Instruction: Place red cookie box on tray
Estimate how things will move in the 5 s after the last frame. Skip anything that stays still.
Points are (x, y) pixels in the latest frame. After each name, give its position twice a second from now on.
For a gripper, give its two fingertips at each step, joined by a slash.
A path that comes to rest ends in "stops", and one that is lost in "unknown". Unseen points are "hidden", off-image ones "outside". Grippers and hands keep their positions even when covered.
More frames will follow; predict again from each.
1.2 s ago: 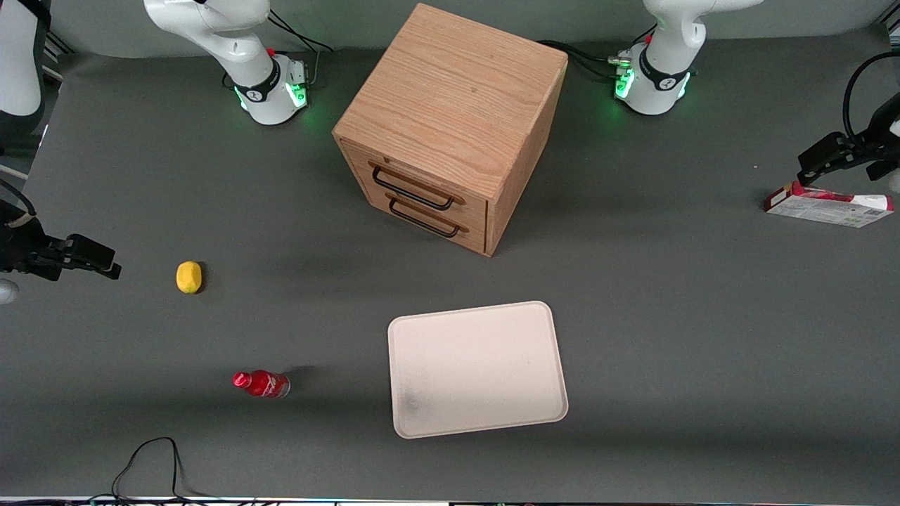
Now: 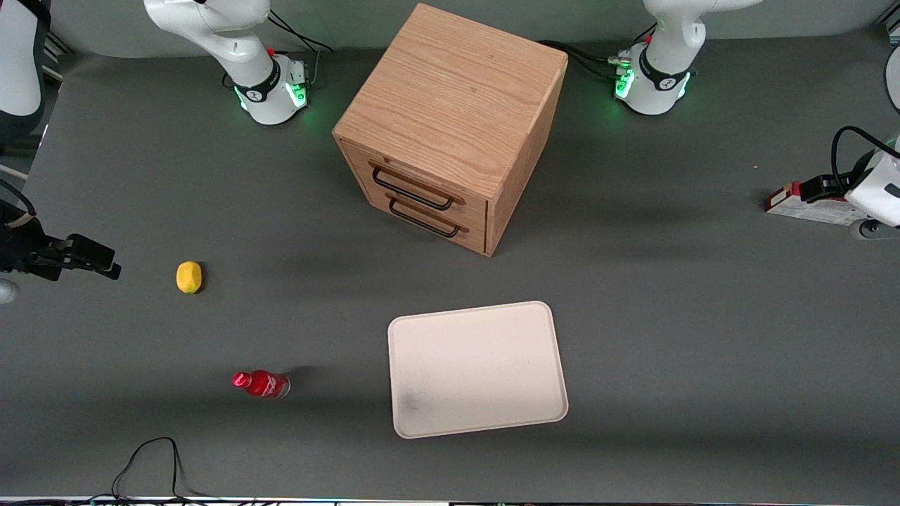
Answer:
red cookie box: (830, 205) (830, 205) (830, 205) (830, 205) (830, 205) (831, 207) (835, 212) (839, 216) (836, 247) (795, 273) (644, 330)
gripper: (810, 197)/(873, 190) (875, 184)/outside (883, 159)/outside (871, 165)/(885, 203) (849, 180)/(856, 216) (825, 188)/(829, 217) (827, 203)/(828, 207) (851, 211)/(853, 215) (834, 246)/(837, 249) (790, 275)/(794, 276) (642, 332)/(646, 331)

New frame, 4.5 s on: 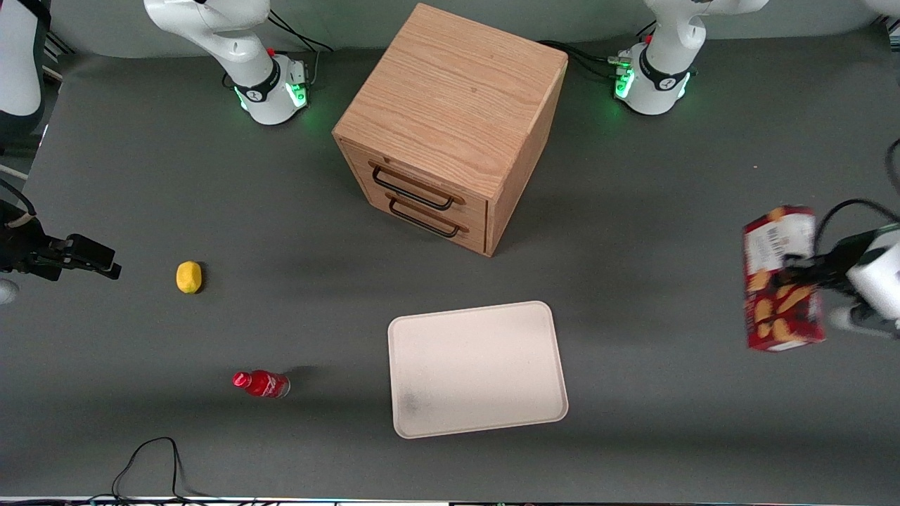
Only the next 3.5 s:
red cookie box: (782, 278) (639, 332) (607, 339) (575, 347) (544, 354) stops
gripper: (779, 279)/(783, 280) (634, 336)/(638, 335) (565, 354)/(569, 353) (548, 356)/(552, 355) (539, 362)/(553, 360) (544, 372)/(585, 365) (651, 338)/(696, 326) (776, 232)/(834, 224)

